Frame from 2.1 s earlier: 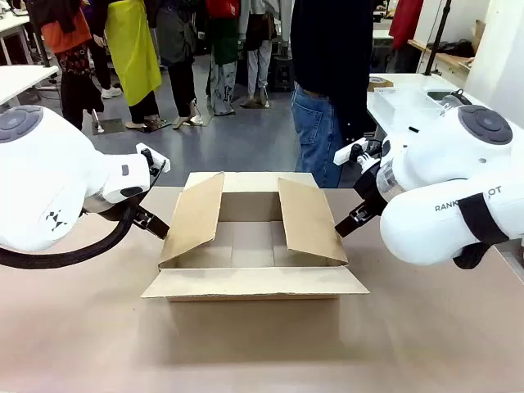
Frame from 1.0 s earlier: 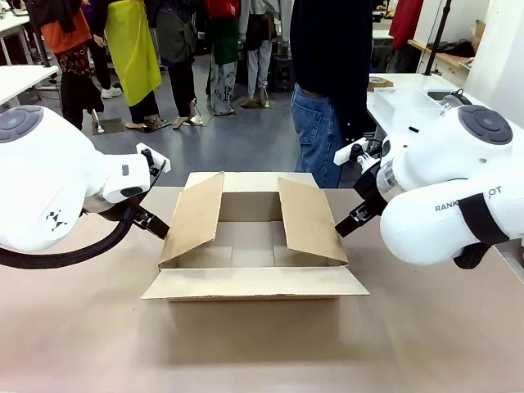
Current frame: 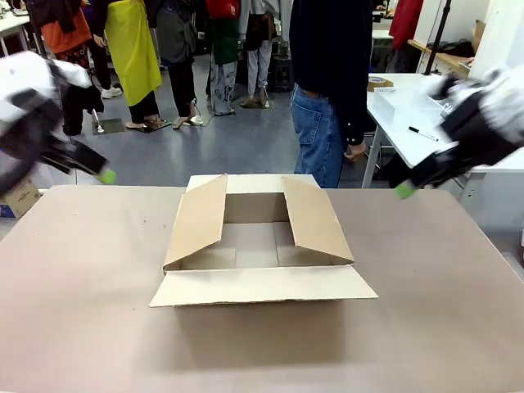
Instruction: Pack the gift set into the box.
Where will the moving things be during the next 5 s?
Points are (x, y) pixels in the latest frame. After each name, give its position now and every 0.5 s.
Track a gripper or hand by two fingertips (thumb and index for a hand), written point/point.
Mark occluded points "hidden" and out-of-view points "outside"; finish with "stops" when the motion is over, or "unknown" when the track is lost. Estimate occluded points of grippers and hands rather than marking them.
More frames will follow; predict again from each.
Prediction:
white digital clock: (440, 98) (440, 98) (440, 98) (440, 84) (437, 71) (420, 84) (403, 97) (396, 102) stops
grey zippered pouch: (458, 110) (458, 110) (458, 110) (458, 110) (458, 110) (458, 110) (458, 110) (460, 104) (456, 95) (432, 91) (426, 98)
hand on the right: outside outside (418, 80)/(427, 81) (429, 75)/(443, 72) (439, 71)/(456, 63) (430, 76)/(445, 69) (421, 81)/(435, 75) (434, 86)/(446, 79) (450, 89)/(460, 82) (425, 87)/(434, 78) (416, 88)/(427, 82)
robot's left gripper: (110, 180)/(75, 170) (35, 191)/(34, 197) outside outside outside (114, 175)/(95, 196) (135, 183)/(112, 202) (163, 195)/(130, 212) (173, 189)/(138, 205) (194, 180)/(158, 193) (244, 206)/(199, 207)
robot's right gripper: (432, 187)/(401, 194) outside outside outside outside (404, 190)/(377, 174) (390, 195)/(361, 182) (386, 208)/(358, 202) stops

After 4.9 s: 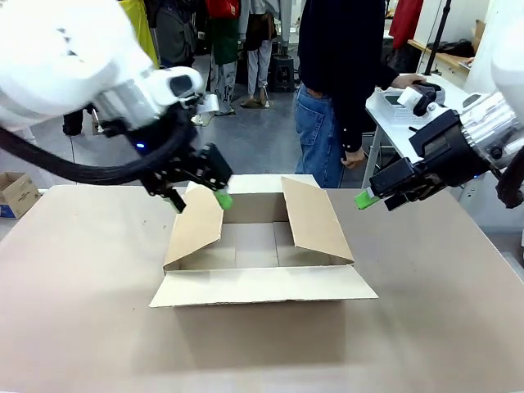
hand on the left: (341, 161)/(350, 168) (365, 148)/(376, 156) (388, 134)/(401, 143) (412, 120)/(426, 131) (414, 121)/(426, 129) outside outside outside outside outside outside
hand on the right: (416, 88)/(427, 82) outside outside outside outside outside (427, 94)/(436, 88) outside outside (447, 107)/(455, 104) (417, 89)/(423, 80)
robot's left gripper: (230, 205)/(187, 208) (262, 197)/(217, 199) (221, 184)/(177, 187) (240, 194)/(200, 196) (235, 203)/(195, 203) (230, 207)/(190, 203) (209, 198)/(166, 193) (176, 185)/(130, 183) (156, 185)/(112, 190) (132, 199)/(96, 212) (131, 204)/(99, 218)

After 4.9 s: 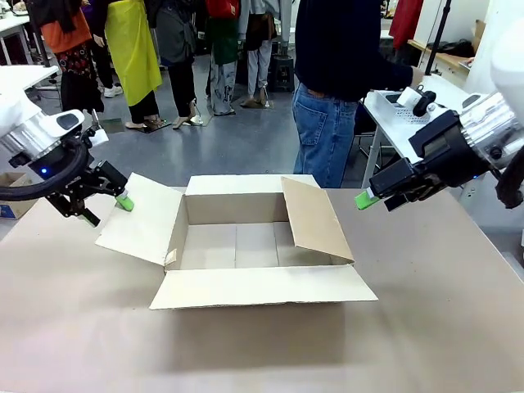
white plastic basket: (408, 107) hidden hidden hidden hidden hidden hidden (392, 75) (376, 84) (354, 94) (341, 98)
white digital clock: (396, 102) hidden hidden hidden hidden hidden hidden (394, 68) hidden (384, 93) (377, 94)
grey zippered pouch: (423, 104) hidden hidden hidden hidden hidden hidden (410, 70) (388, 80) (360, 90) (341, 94)
hand on the left: outside outside outside outside outside outside outside (389, 75)/(390, 83) (353, 76)/(356, 89) (316, 80)/(319, 97) (298, 82)/(298, 100)
hand on the right: (417, 89)/(423, 80) outside outside outside outside outside outside (395, 56)/(409, 56) (385, 65)/(399, 65) (377, 76)/(390, 80) (376, 83)/(385, 89)
robot's right gripper: (387, 209)/(358, 203) (350, 199)/(313, 202) (303, 196)/(259, 212) (311, 204)/(270, 219) (311, 223)/(271, 234) (336, 210)/(297, 225) (359, 185)/(316, 196) (407, 193)/(360, 192) (413, 216)/(369, 207) (411, 208)/(366, 201) (412, 208)/(367, 201)

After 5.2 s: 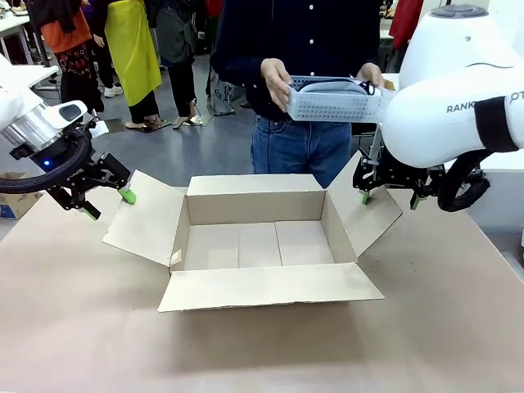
white plastic basket: (337, 99) (300, 111) (259, 150) (255, 219) (257, 228) (258, 235) stops
white digital clock: (373, 95) (342, 110) (308, 148) (301, 213) (302, 224) (303, 233) (303, 233) (303, 233) (303, 233) (303, 233) hidden
grey zippered pouch: (334, 95) (290, 107) (248, 150) (244, 230) (246, 241) (247, 250) stops
hand on the left: (292, 82)/(290, 101) (254, 89)/(242, 106) (210, 124)/(193, 135) (204, 189)/(190, 201) (239, 163)/(236, 171) (267, 142)/(273, 148) outside outside outside (160, 179)/(153, 184) (174, 210)/(181, 228)
hand on the right: (376, 85)/(383, 91) (355, 96)/(362, 105) (324, 133)/(332, 145) (315, 192)/(324, 205) (307, 175)/(313, 186) (305, 167)/(309, 175) (320, 183)/(326, 189) (318, 182)/(325, 189) (329, 172)/(340, 177) (343, 166)/(356, 169) (323, 186)/(333, 191)
robot's left gripper: (131, 202)/(99, 216) (131, 202)/(99, 216) (131, 202)/(99, 216) (131, 202)/(99, 216) (131, 202)/(99, 216) (131, 202)/(99, 216) (121, 193)/(92, 212) outside outside stops
robot's right gripper: (412, 208)/(367, 201) (412, 208)/(367, 201) (412, 208)/(367, 201) (412, 208)/(367, 201) (412, 208)/(367, 201) (412, 208)/(367, 201) (432, 195)/(388, 180) outside outside outside outside

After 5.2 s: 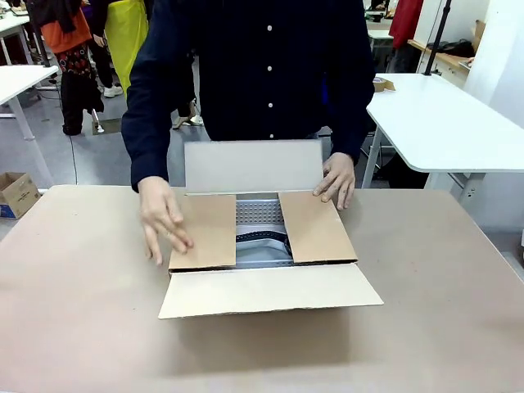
brown cardboard box: (261, 240) (261, 243) (262, 251) (257, 253) (250, 251) stops
hand on the left: (180, 223)/(192, 246) (194, 231)/(187, 259) (209, 216)/(184, 237) (221, 192)/(190, 205) (227, 188)/(197, 206) stops
hand on the right: (315, 194)/(323, 201) (291, 195)/(306, 198) (287, 207)/(308, 214) (294, 212)/(316, 230) (289, 201)/(310, 226) (287, 192)/(309, 219) stops
robot's left gripper: outside outside outside outside outside outside (74, 185)/(88, 211) (95, 205)/(109, 221) (153, 178)/(168, 176) (158, 183)/(173, 172) (196, 202)/(205, 185)
robot's right gripper: outside outside outside outside outside outside (430, 222)/(410, 191) (384, 227)/(366, 208) (289, 187)/(280, 192) (281, 169)/(276, 179) (281, 195)/(285, 220)

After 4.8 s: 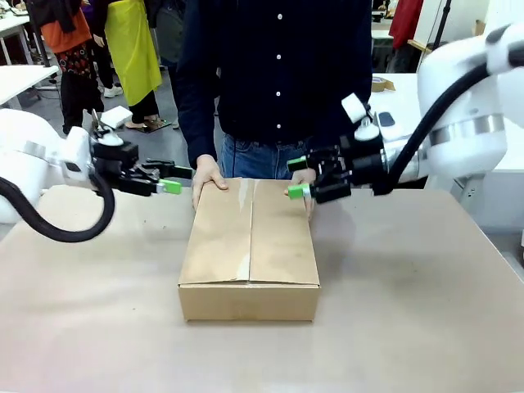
brown tape roll: (375, 84) (375, 84) (375, 84) (375, 84) (375, 84) (375, 84) (375, 84) (375, 84) (365, 64) (320, 86) (300, 103)
hand on the left: (227, 188)/(196, 208) (227, 188)/(196, 208) (227, 188)/(196, 208) (227, 188)/(196, 208) (228, 183)/(201, 195) (228, 179)/(206, 183) (294, 183)/(283, 189) (308, 147)/(316, 148) (362, 83)/(353, 92) (309, 75)/(314, 84) (267, 67)/(266, 62)
hand on the right: (287, 192)/(309, 219) (287, 192)/(309, 219) (287, 192)/(309, 219) (287, 192)/(309, 219) (288, 187)/(306, 203) (290, 181)/(304, 187) (333, 147)/(341, 147) (371, 88)/(382, 80) (367, 66)/(377, 66) (340, 87)/(327, 99) (311, 98)/(304, 89)
robot's left gripper: (179, 189)/(191, 174) (202, 211)/(210, 191) (205, 217)/(213, 194) (220, 241)/(226, 213) (222, 234)/(224, 207) stops
robot's right gripper: (288, 168)/(287, 189) (280, 200)/(284, 225) (283, 195)/(284, 219) (277, 205)/(275, 226) stops

